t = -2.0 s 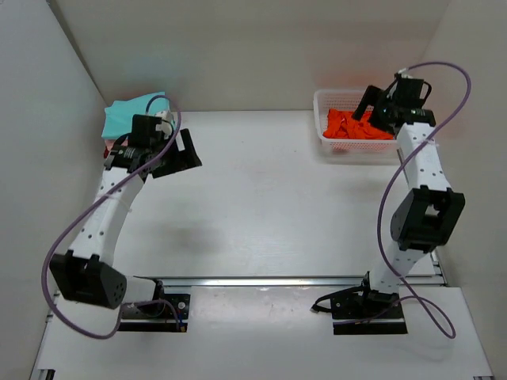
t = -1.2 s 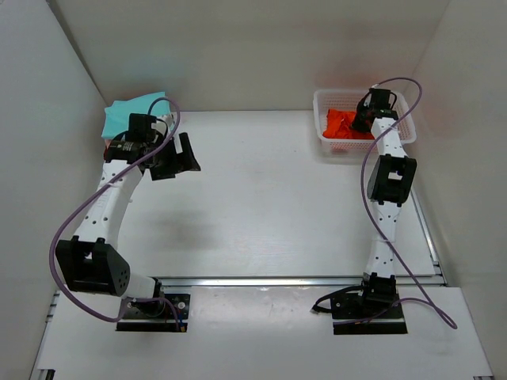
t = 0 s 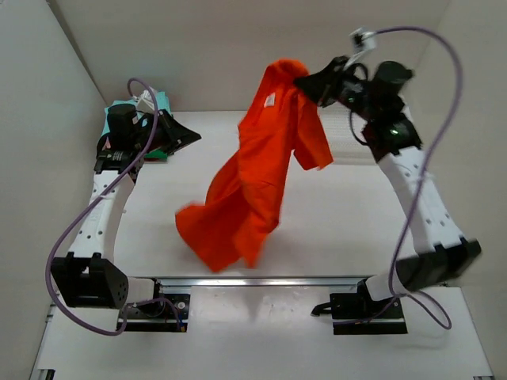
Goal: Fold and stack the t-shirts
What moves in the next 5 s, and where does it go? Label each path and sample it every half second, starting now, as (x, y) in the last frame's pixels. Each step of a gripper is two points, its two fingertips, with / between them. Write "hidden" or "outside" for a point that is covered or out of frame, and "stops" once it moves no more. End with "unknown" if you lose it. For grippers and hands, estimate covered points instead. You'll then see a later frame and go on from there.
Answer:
orange t-shirt: (253, 169) (261, 219) (261, 220) (261, 220) (264, 218) (270, 211) (276, 201) (274, 202) (241, 209) (234, 211) (234, 211)
robot's left gripper: (199, 136)/(199, 135) (216, 182)/(216, 182) (219, 252)/(230, 252) (220, 277)/(234, 277) (240, 281)/(240, 281) (245, 226)/(245, 226) (199, 161)/(199, 161) (190, 146)/(190, 146) (161, 179)/(172, 167) (171, 216)/(184, 206) (179, 217)/(194, 209)
robot's right gripper: (295, 79)/(297, 79) (292, 167)/(305, 168) (307, 231)/(331, 228) (308, 248)/(333, 245) (311, 246)/(332, 244) (320, 214)/(322, 214) (386, 153)/(389, 152) (378, 104)/(381, 104) (283, 120)/(301, 121) (300, 187)/(316, 186) (288, 227)/(301, 225)

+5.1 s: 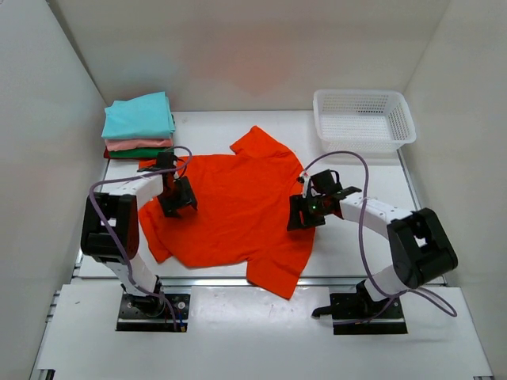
orange t-shirt: (234, 211) (241, 202) (241, 199) (241, 199) (241, 199) (244, 199) (246, 199) (245, 199) (244, 199) (241, 191) (240, 190)
robot's left gripper: (179, 216)/(195, 209) (183, 204)/(183, 203) (185, 271)/(190, 268) (179, 265)/(184, 260) (178, 259)/(178, 259) (176, 259)/(176, 259) (172, 260)/(172, 260) (173, 261)/(173, 261) (174, 255)/(174, 255) (171, 235)/(171, 235) (162, 237)/(162, 237)
robot's right gripper: (288, 228)/(302, 226) (301, 206)/(317, 207) (301, 205)/(317, 205) (302, 206)/(318, 205) (302, 205)/(319, 205) (307, 203)/(324, 203) (322, 207)/(342, 209) (323, 244)/(341, 246) (328, 243)/(330, 243) (324, 197)/(327, 197) (319, 181)/(321, 181)

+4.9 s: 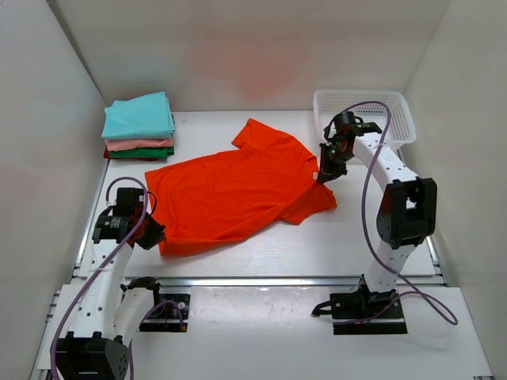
robot's left gripper: (163, 237)/(163, 237) (155, 238)/(155, 238) (160, 240)/(167, 233) (181, 257)/(191, 250) (182, 270)/(193, 264) (183, 268)/(183, 268) (176, 256)/(176, 256) (167, 245)/(167, 245) (166, 237)/(166, 237) (162, 223)/(165, 220) (164, 229)/(167, 225)
robot's right gripper: (318, 182)/(320, 182) (317, 182)/(319, 183) (316, 174)/(318, 174) (311, 175)/(313, 176) (308, 176)/(310, 177) (308, 177)/(310, 178) (312, 174)/(314, 175) (315, 174)/(318, 175) (310, 172)/(312, 173) (310, 168)/(317, 170) (314, 181)/(322, 182)

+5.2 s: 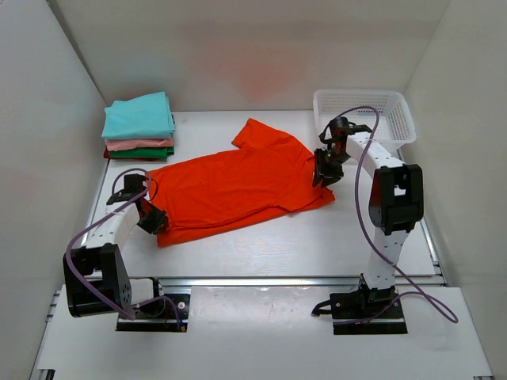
orange t-shirt: (240, 186) (240, 186) (240, 186) (240, 186) (240, 186) (240, 186) (240, 185) (240, 184) (240, 184) (243, 187) (251, 202)
robot's left gripper: (164, 229)/(166, 226) (165, 228)/(165, 228) (165, 227)/(165, 227) (163, 229)/(163, 229) (163, 225)/(163, 225) (166, 225)/(166, 225) (161, 219)/(161, 219) (156, 219)/(157, 216) (150, 194)/(152, 192) (172, 215)/(175, 212) (174, 218)/(176, 216)
robot's right gripper: (314, 186)/(321, 186) (319, 186)/(322, 186) (317, 190)/(323, 190) (315, 183)/(317, 183) (308, 166)/(309, 167) (310, 160)/(311, 161) (310, 160)/(311, 161) (307, 157)/(311, 159) (301, 160)/(310, 162) (297, 188)/(307, 189) (310, 229)/(320, 229)

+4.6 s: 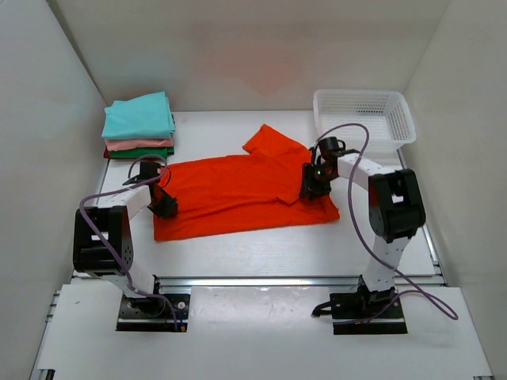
orange t-shirt: (247, 191) (252, 204) (253, 208) (253, 208) (253, 208) (253, 208) (252, 209) (250, 210) (249, 215) (247, 222) (247, 223)
robot's left gripper: (172, 215)/(175, 212) (171, 203)/(173, 200) (176, 185)/(177, 184) (163, 171)/(170, 164) (160, 172)/(168, 165) (166, 171)/(166, 171) (167, 168)/(167, 168) (159, 164)/(159, 164) (157, 184)/(157, 184) (153, 190)/(153, 190) (148, 198)/(153, 193)
robot's right gripper: (301, 198)/(310, 199) (311, 220)/(322, 220) (301, 158)/(311, 159) (286, 146)/(303, 146) (286, 157)/(303, 157) (295, 159)/(297, 158) (294, 157)/(296, 157) (298, 157)/(300, 157) (305, 185)/(307, 185) (305, 205)/(307, 205) (306, 221)/(315, 221)

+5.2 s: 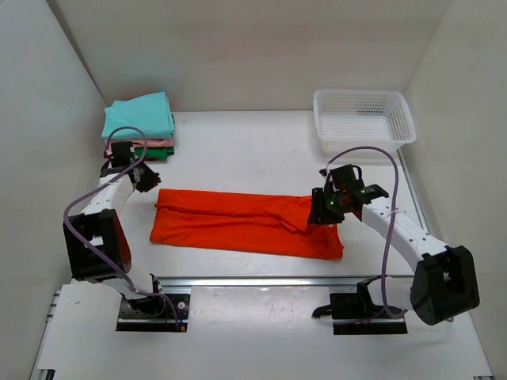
orange t-shirt: (247, 223) (239, 217) (235, 209) (238, 204) (242, 199) (247, 194) stops
robot's left gripper: (158, 183)/(160, 181) (201, 206)/(203, 205) (206, 222)/(208, 221) (228, 155)/(228, 154) (238, 158)/(238, 158) (228, 143)/(228, 143) (223, 133)/(225, 131) (212, 240)/(223, 235) (207, 260)/(217, 255) (219, 263)/(219, 263) (217, 248)/(217, 248)
robot's right gripper: (308, 222)/(318, 222) (298, 220)/(310, 220) (265, 138)/(280, 137) (252, 198)/(255, 197) (239, 244)/(240, 243) (265, 222)/(267, 221) (269, 217)/(274, 216) (271, 252)/(288, 250) (265, 253)/(280, 255) (271, 269)/(273, 269) (276, 255)/(278, 256)

